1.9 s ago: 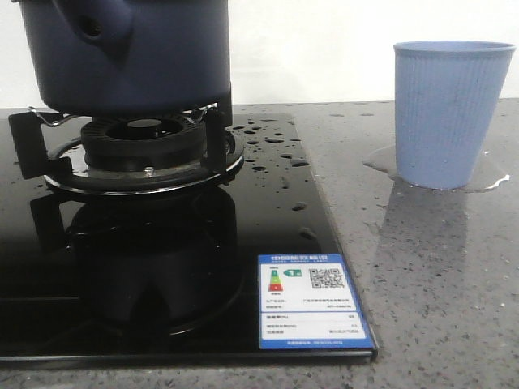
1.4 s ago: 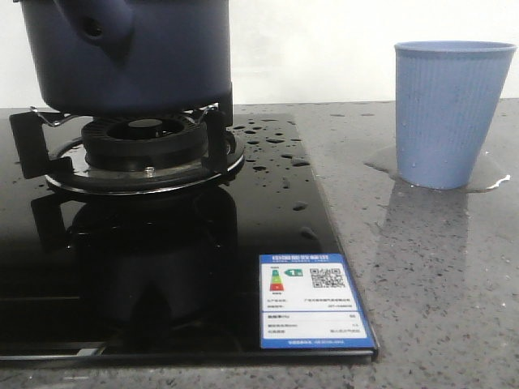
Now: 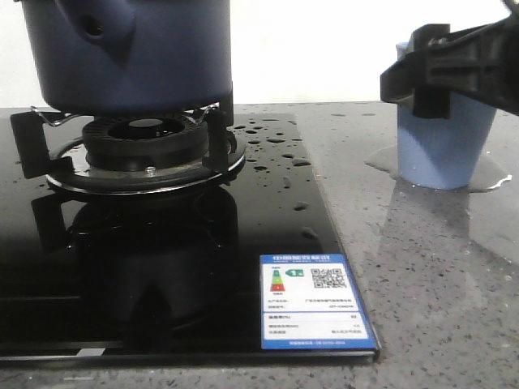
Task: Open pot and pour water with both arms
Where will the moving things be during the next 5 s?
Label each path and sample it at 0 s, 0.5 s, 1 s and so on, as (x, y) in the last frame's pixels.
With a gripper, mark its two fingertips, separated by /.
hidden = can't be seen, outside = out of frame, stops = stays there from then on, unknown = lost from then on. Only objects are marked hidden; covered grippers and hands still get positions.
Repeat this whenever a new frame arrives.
light blue ribbed cup: (447, 113) (460, 110) (432, 25) hidden hidden hidden hidden hidden hidden hidden (491, 60)
right black gripper: (383, 88)/(483, 83) (400, 97)/(493, 92) outside outside outside outside outside outside outside outside (440, 53)/(517, 50)

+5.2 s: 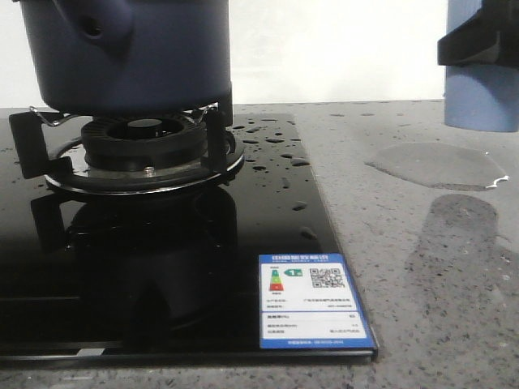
light blue ribbed cup: (491, 60) (465, 105) stops
right black gripper: (440, 53)/(517, 50) (410, 50)/(509, 49) outside outside outside outside outside outside outside outside outside

